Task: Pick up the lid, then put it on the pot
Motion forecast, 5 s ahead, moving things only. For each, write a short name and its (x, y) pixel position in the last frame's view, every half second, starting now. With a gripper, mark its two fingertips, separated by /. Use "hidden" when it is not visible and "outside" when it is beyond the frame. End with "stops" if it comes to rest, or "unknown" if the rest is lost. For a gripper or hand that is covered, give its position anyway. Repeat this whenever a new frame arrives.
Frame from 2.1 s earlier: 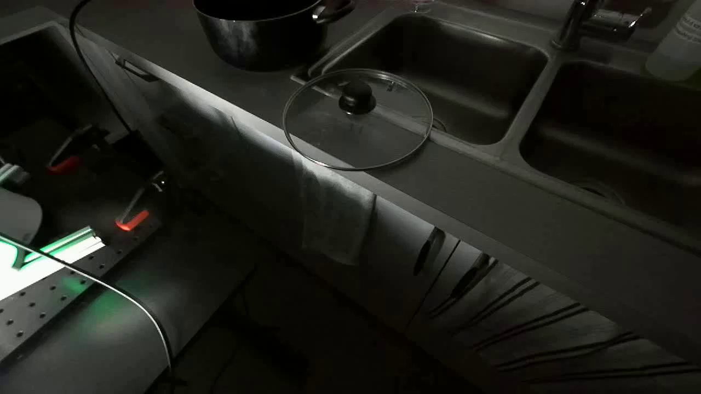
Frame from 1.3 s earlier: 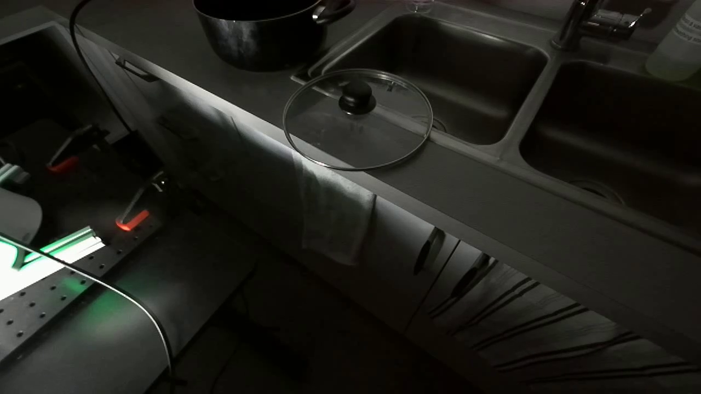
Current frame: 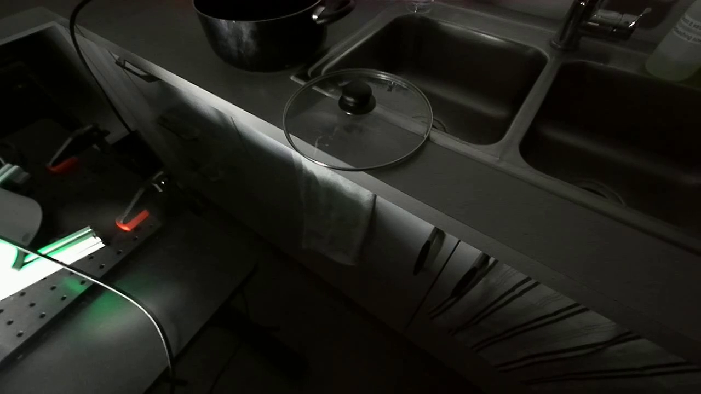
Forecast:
robot gripper: outside outside (313, 30)/(279, 3) (338, 57)/(301, 25) (344, 84)/(312, 44) (350, 99)/(322, 60) (356, 114)/(332, 77) (369, 116)/(344, 83) (374, 113)/(347, 82) (368, 112)/(352, 93) (366, 113)/(354, 98)

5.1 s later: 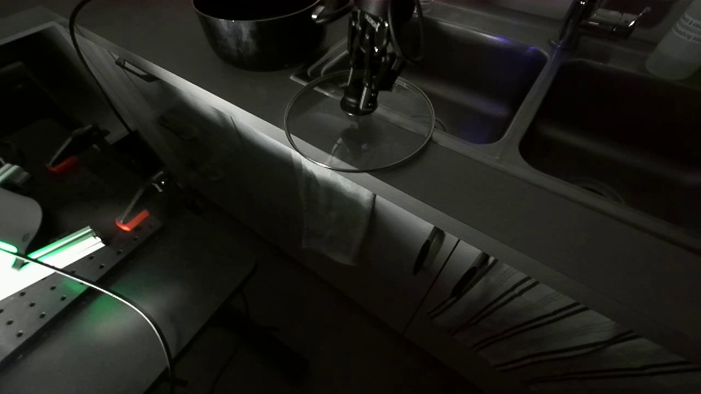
glass lid with black knob: (360, 120) (360, 102) (337, 81) (296, 70) (270, 38) (258, 5) stops
robot gripper: (366, 113)/(354, 99) (367, 93)/(354, 80) (343, 71)/(328, 59) (302, 59)/(287, 48) (275, 25)/(261, 16) outside outside outside outside outside outside

